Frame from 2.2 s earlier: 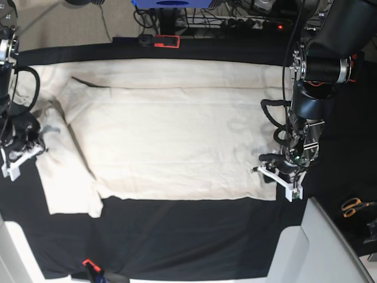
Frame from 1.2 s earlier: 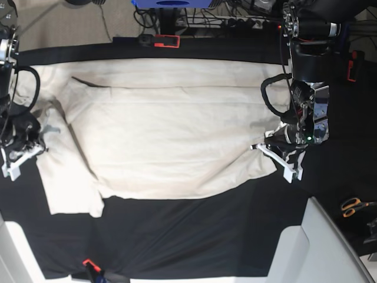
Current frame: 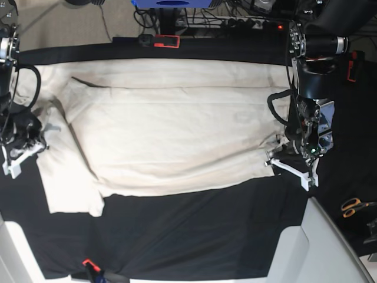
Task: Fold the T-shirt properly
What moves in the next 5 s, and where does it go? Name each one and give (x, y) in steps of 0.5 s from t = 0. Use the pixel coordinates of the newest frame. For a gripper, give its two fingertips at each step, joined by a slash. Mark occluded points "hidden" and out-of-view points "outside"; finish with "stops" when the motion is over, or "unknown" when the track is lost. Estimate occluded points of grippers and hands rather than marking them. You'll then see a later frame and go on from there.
robot's left gripper: (295, 159)/(274, 166) (289, 163)/(268, 171) (282, 171)/(262, 178) (282, 171)/(264, 182) (277, 170)/(270, 174) (276, 170)/(275, 170) (280, 188)/(279, 188) (284, 196)/(284, 196) (288, 202)/(287, 202) stops
robot's right gripper: (42, 152)/(42, 152) (42, 152)/(42, 152) (42, 152)/(42, 152) (42, 153)/(41, 153) (41, 154)/(41, 154) (42, 154)/(41, 154) (41, 161)/(40, 160) (35, 179)/(34, 178) (35, 183)/(34, 183) (31, 185)/(30, 185) (32, 184)/(32, 185)

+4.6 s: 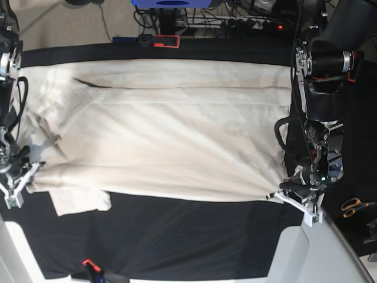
white T-shirt: (153, 133) (153, 132) (152, 133) (151, 132) (150, 128) (148, 123) (146, 116) (143, 108) stops
robot's left gripper: (288, 201)/(287, 202) (288, 201)/(287, 202) (290, 198)/(289, 198) (291, 199)/(290, 200) (291, 189)/(290, 189) (287, 170)/(286, 170) (291, 151)/(290, 151) (292, 139)/(291, 139) (291, 129)/(290, 129) stops
robot's right gripper: (30, 186)/(29, 186) (33, 185)/(32, 185) (24, 193)/(24, 194) (25, 193)/(24, 193) (28, 185)/(27, 185) (27, 172)/(26, 173) (20, 158)/(20, 158) (25, 142)/(24, 142) (29, 137)/(23, 140) (27, 169)/(8, 174) (40, 176)/(21, 181)

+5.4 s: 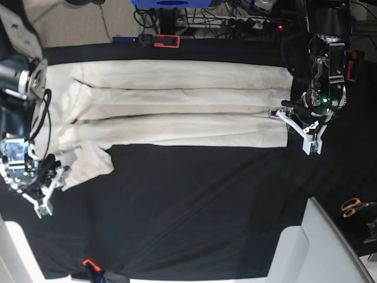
white T-shirt: (142, 109) (142, 109) (142, 109) (141, 112) (144, 107) (147, 105) stops
robot's left gripper: (291, 130)/(290, 130) (291, 131)/(290, 131) (291, 131)/(290, 131) (291, 132)/(290, 132) (291, 132)/(290, 132) (292, 138)/(291, 138) (290, 129)/(290, 129) (290, 121)/(289, 121) stops
robot's right gripper: (62, 189)/(44, 194) (67, 177)/(50, 180) (69, 179)/(68, 179) (49, 190)/(48, 190) (36, 166)/(35, 166) (36, 127)/(35, 128) (39, 110)/(39, 111) (47, 106)/(46, 106) (46, 120)/(45, 120) (61, 120)/(49, 124) (64, 131)/(39, 139)

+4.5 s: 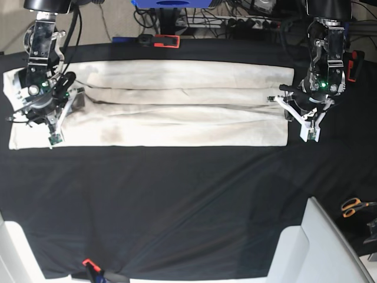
robot's left gripper: (289, 118)/(288, 118) (289, 118)/(288, 118) (288, 124)/(280, 124) (278, 147)/(262, 147) (271, 127)/(271, 127) (271, 121)/(271, 121) (271, 119)/(271, 119) (293, 119)/(293, 119) (293, 118)/(293, 118) (325, 115)/(311, 119) (314, 102)/(299, 105)
robot's right gripper: (61, 120)/(49, 124) (64, 131)/(39, 139) (65, 131)/(40, 139) (66, 125)/(40, 133) (66, 124)/(41, 132) (66, 124)/(41, 132) (66, 124)/(41, 132) (66, 120)/(41, 128) (67, 116)/(41, 125) stops

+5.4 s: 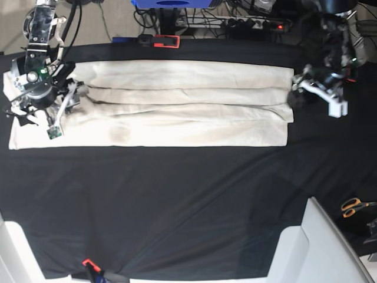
white T-shirt: (148, 104) (148, 104) (148, 104) (147, 104) (141, 105) (124, 105) (113, 106) (107, 105) (105, 105) (104, 104) (103, 104)
robot's left gripper: (307, 102)/(291, 105) (299, 107)/(283, 110) (284, 111)/(269, 114) (274, 114)/(273, 114) (271, 117)/(269, 117) (208, 118)/(206, 118) (163, 120)/(161, 119) (138, 116)/(136, 115) (131, 117)/(129, 116) (121, 109)/(119, 108) (120, 109)/(118, 109)

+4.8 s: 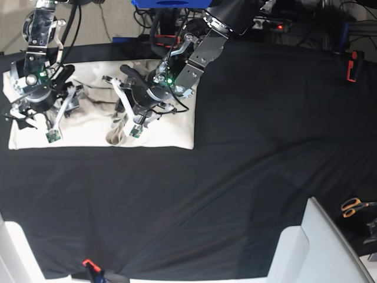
robot's left gripper: (120, 109)/(118, 109) (120, 109)/(118, 109) (114, 118)/(97, 108) (101, 132)/(85, 119) (222, 135)/(222, 135) (277, 106)/(277, 106) (277, 108)/(277, 108) (277, 107)/(277, 107) (277, 105)/(277, 105) (277, 99)/(277, 99) (277, 101)/(277, 101)
robot's right gripper: (66, 120)/(41, 128) (66, 120)/(41, 128) (66, 120)/(41, 128) (66, 120)/(40, 129) (31, 154)/(4, 152) outside (5, 112)/outside (21, 117)/(9, 102) (30, 118)/(19, 106) (30, 108)/(27, 105) (31, 118)/(29, 118)

